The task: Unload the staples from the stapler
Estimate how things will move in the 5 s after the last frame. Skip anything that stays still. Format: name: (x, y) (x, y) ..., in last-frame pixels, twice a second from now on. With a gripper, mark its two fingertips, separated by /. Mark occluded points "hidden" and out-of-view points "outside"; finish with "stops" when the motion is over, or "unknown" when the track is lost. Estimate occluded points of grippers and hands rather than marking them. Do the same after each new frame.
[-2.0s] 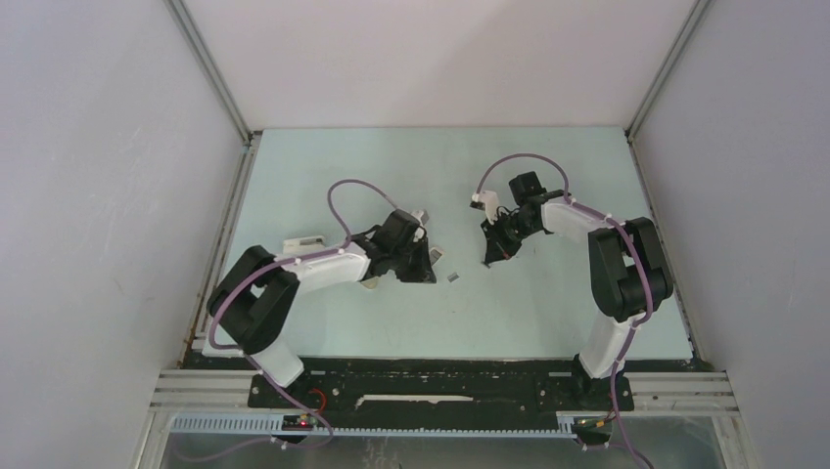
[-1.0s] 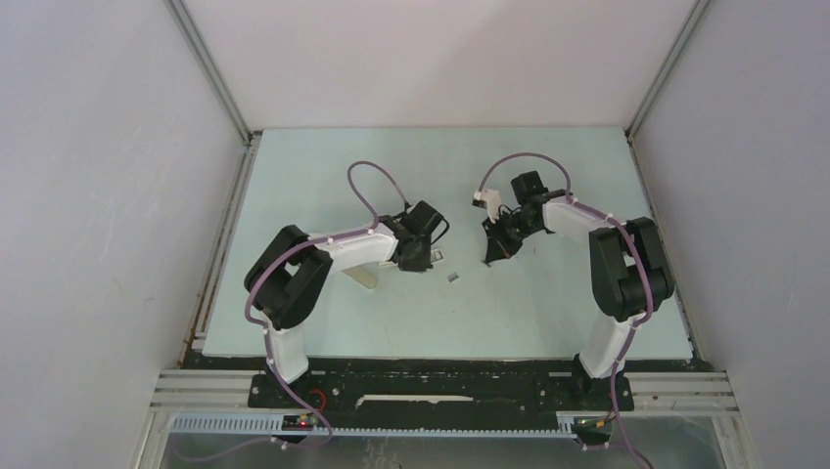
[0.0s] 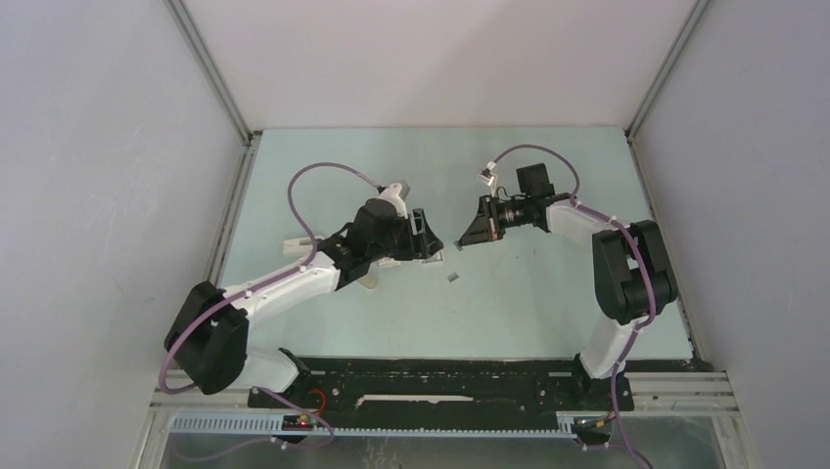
short grey staple strip: (458, 246) (454, 231) (450, 216) (446, 203) (446, 203) (446, 203) (446, 203) (446, 203) (446, 203) (443, 205) (430, 212)
robot's left gripper: (420, 245)/(441, 244) (425, 226)/(441, 220) (430, 207)/(438, 199) (440, 198)/(441, 191) (442, 196)/(442, 191) (444, 197)/(444, 194) (445, 198)/(444, 194) (446, 199)/(446, 196) (446, 199)/(446, 197) (445, 198)/(445, 197) (429, 199)/(429, 198)
robot's right gripper: (460, 242)/(460, 242) (458, 211)/(458, 211) (453, 200)/(453, 200) (447, 203)/(447, 203) (445, 205)/(445, 205) (445, 204)/(445, 204) (445, 204)/(445, 204) (445, 205)/(445, 205) (446, 205)/(446, 205) (448, 205)/(447, 208) (461, 205)/(460, 208)

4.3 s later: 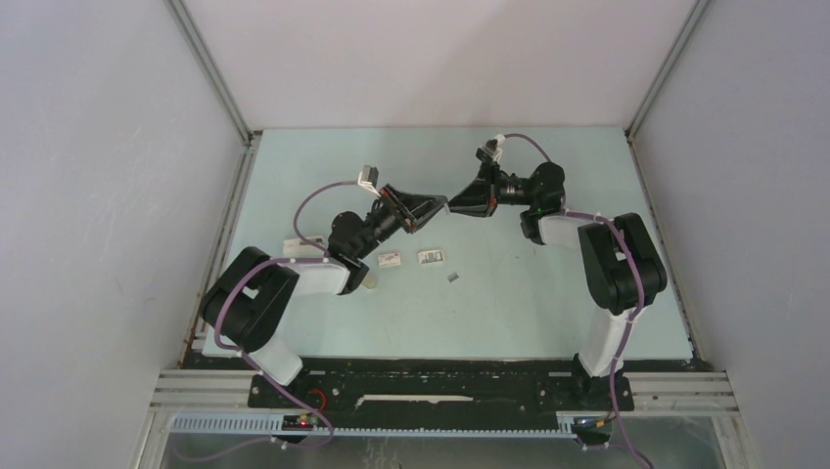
short grey staple strip: (447, 203) (434, 210) (425, 223) (426, 247) (425, 258) hidden hidden hidden hidden hidden hidden
robot's left gripper: (446, 199)/(446, 197) (437, 195)/(437, 194) (422, 216)/(423, 215) (427, 241)/(430, 240) (425, 249)/(428, 249) (424, 246)/(428, 246) (425, 248)/(429, 247) (424, 249)/(427, 249) (424, 248)/(427, 248) (423, 246)/(427, 245) (429, 240)/(432, 240)
robot's right gripper: (446, 204)/(446, 206) (454, 205)/(453, 208) (476, 214)/(476, 215) (487, 228)/(488, 227) (493, 229)/(494, 228) stops

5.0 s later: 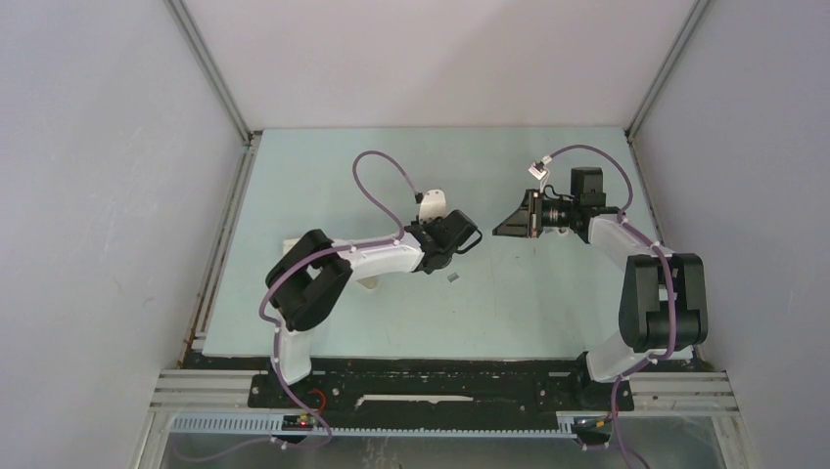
robot's left gripper: (429, 241)/(432, 240) (427, 245)/(431, 244) (427, 245)/(430, 245) (426, 246)/(429, 246) (424, 249)/(427, 248) (423, 250)/(427, 249) (422, 251)/(427, 250) (420, 252)/(429, 250) (422, 245)/(427, 244) (413, 253)/(423, 251) (415, 251)/(424, 250)

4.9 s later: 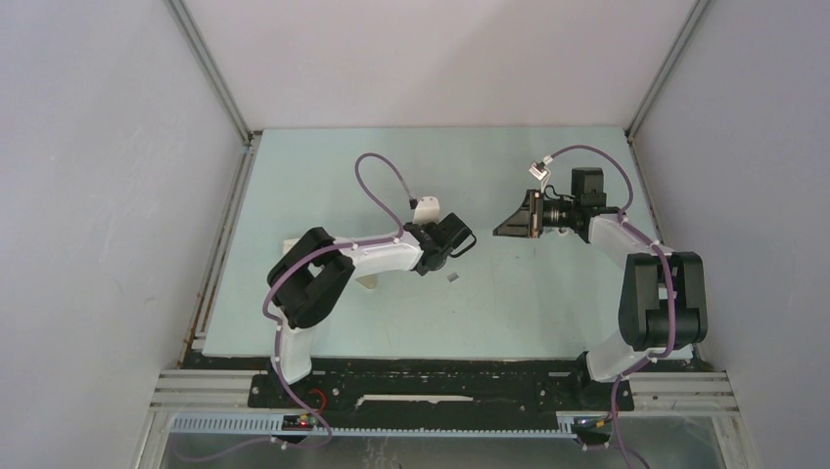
robot's left gripper: (414, 251)/(424, 250) (417, 251)/(428, 250) (419, 252)/(427, 251) (417, 254)/(425, 253) (413, 243)/(431, 242) (377, 216)/(416, 213) (335, 236)/(370, 230) (325, 247)/(357, 237) stops
robot's right gripper: (494, 230)/(495, 230) (494, 231)/(495, 230) (494, 231)/(495, 231) (494, 231)/(495, 231) (494, 231)/(495, 231) (489, 239)/(489, 237) (463, 257)/(460, 246) (468, 279)/(462, 261) stops

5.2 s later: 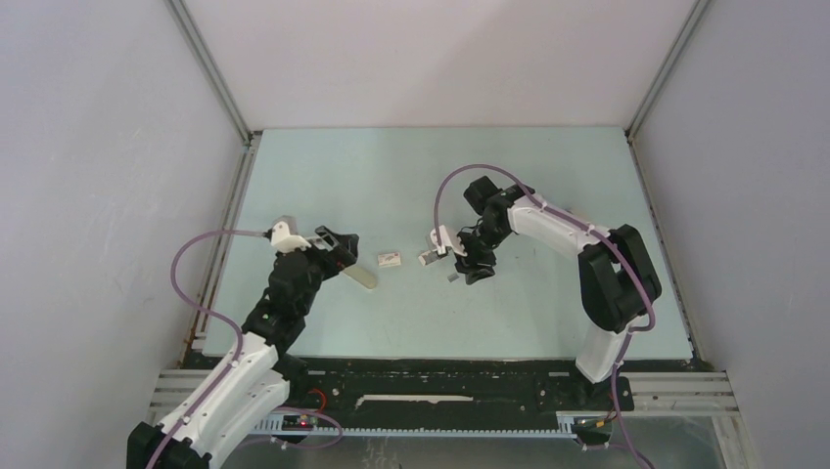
short grey staple strip: (453, 276) (453, 276) hidden hidden hidden hidden hidden hidden hidden (434, 255) (434, 256)
robot's right gripper: (467, 283)/(461, 267) (469, 282)/(463, 266) (458, 288)/(450, 273) (457, 288)/(451, 275) (454, 284)/(450, 276) (453, 280)/(452, 278) (449, 270)/(449, 268) (436, 253)/(437, 251) stops

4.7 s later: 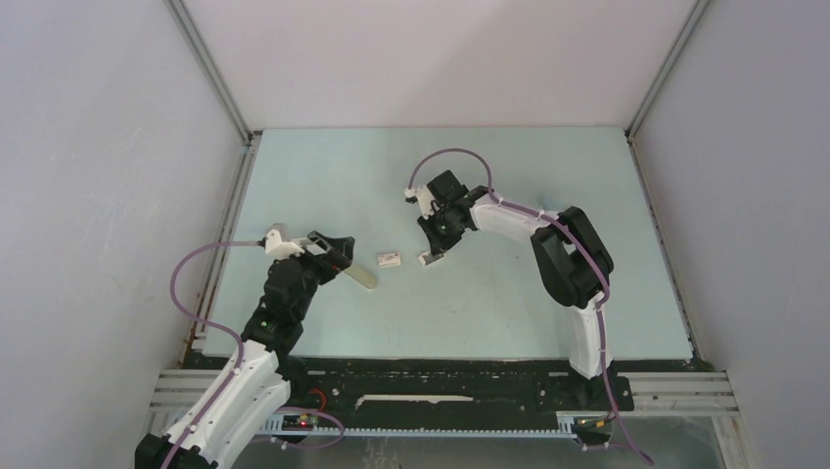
robot's right gripper: (435, 253)/(436, 252) (436, 253)/(438, 252) (435, 255)/(440, 250) (429, 252)/(435, 248) (458, 231)/(462, 226) (532, 220)/(537, 216) (547, 222)/(544, 212) (550, 225)/(545, 216) (546, 231)/(540, 223) stops

